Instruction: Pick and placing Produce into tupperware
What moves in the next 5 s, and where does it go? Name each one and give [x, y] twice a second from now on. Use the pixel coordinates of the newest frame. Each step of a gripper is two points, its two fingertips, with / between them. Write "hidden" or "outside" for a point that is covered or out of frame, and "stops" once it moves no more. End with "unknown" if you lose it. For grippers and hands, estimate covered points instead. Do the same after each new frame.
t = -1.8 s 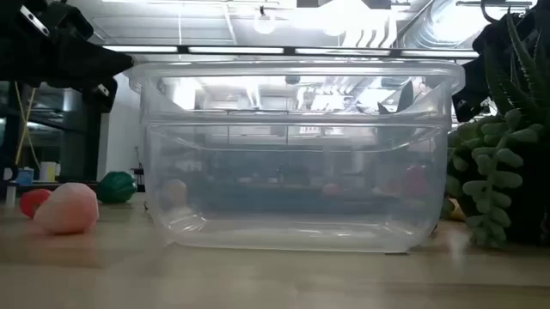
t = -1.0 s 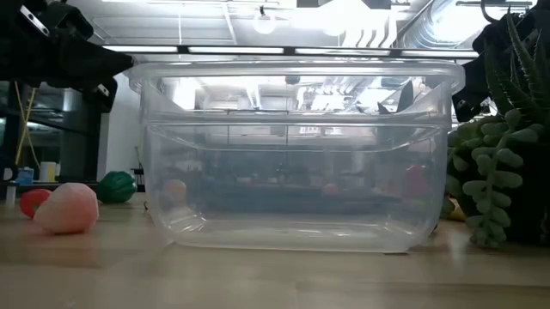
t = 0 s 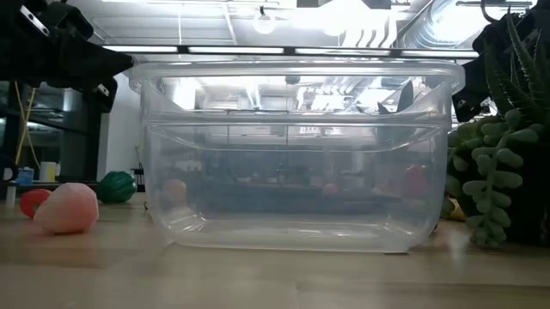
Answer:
robot's right gripper: [428, 84]/[428, 84] [428, 84]/[428, 84] [425, 84]/[425, 84] [424, 64]/[424, 64] outside outside [388, 1]/[407, 22] [388, 60]/[408, 68] [408, 94]/[431, 100] [393, 129]/[417, 136] [392, 135]/[421, 142]

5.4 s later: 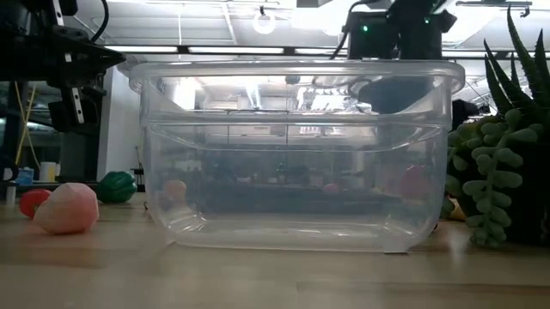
red toy pear: [414, 183] [414, 183] [414, 183] [414, 183] [414, 183] [414, 183] [414, 183] [414, 173] [405, 151] [359, 89] [319, 30]
robot's right gripper: [400, 162]/[433, 167] [403, 178]/[438, 183] [398, 180]/[433, 185] [400, 180]/[435, 186] [401, 180]/[435, 186] [407, 195]/[441, 199] [404, 195]/[436, 199] [406, 194]/[435, 198] [390, 161]/[416, 168] [329, 85]/[351, 104] [300, 17]/[315, 49]

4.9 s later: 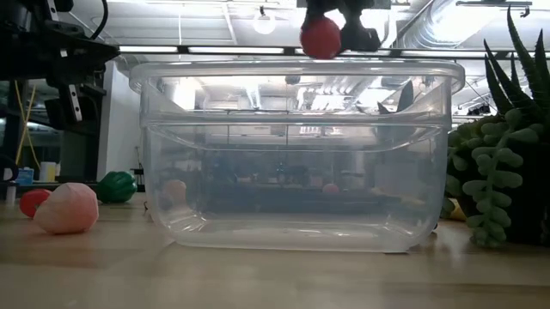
red toy pear: [321, 38] [314, 0] hidden hidden hidden hidden [273, 1] [275, 28] [274, 47] [270, 60] [266, 74]
robot's left gripper: [115, 35]/[115, 35] [126, 47]/[126, 47] [127, 47]/[127, 46] [118, 39]/[118, 38] [110, 30]/[110, 30] [110, 30]/[110, 30] [109, 29]/[109, 29] [101, 21]/[100, 21] [97, 19]/[97, 19] stops
robot's right gripper: [305, 28]/[321, 58] outside/[310, 9] outside outside outside outside outside/[275, 32] [260, 21]/[276, 67] [261, 49]/[282, 85] [272, 81]/[292, 111] [248, 75]/[272, 108]

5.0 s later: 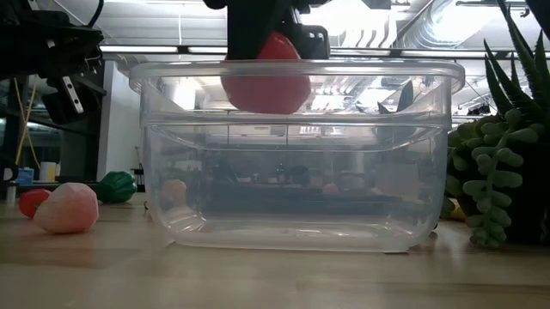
red toy pear: [266, 74] [274, 95] [264, 99] [247, 131] [225, 180] stops
robot's right gripper: [248, 75]/[272, 108] [256, 99]/[279, 127] [243, 103]/[269, 129] [238, 99]/[269, 131] [229, 89]/[264, 125] [244, 39]/[266, 64] [302, 51]/[314, 59] [299, 46]/[311, 53] [311, 12]/[320, 23] outside [370, 31]/[377, 42]

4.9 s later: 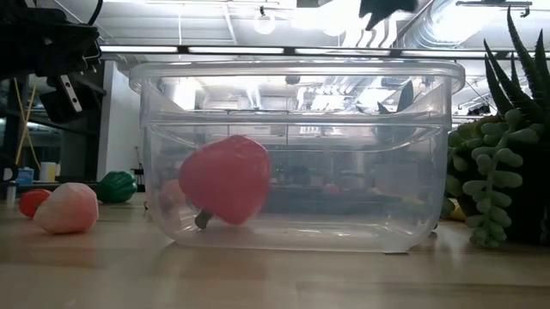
robot's left gripper: [91, 14]/[91, 14] [106, 26]/[106, 26] [118, 38]/[118, 38] stops
robot's right gripper: [361, 22]/[367, 32] [400, 75]/[408, 83] [396, 105]/[406, 108] [394, 135]/[406, 135] [381, 160]/[393, 161] [388, 173]/[401, 173] [380, 178]/[393, 179] [376, 177]/[392, 179] [375, 177]/[391, 179] [375, 180]/[391, 182] [379, 187]/[396, 189]

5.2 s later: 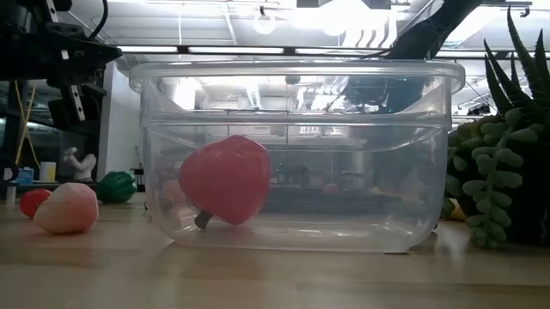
robot's right gripper: [375, 186]/[392, 189] [374, 186]/[390, 189] [376, 193]/[392, 196] [380, 194]/[393, 196] [382, 195]/[395, 197] [381, 194]/[396, 197] [384, 195]/[399, 197] [386, 195]/[397, 197] [386, 190]/[397, 192] [352, 155]/[362, 159] [325, 111]/[334, 118]

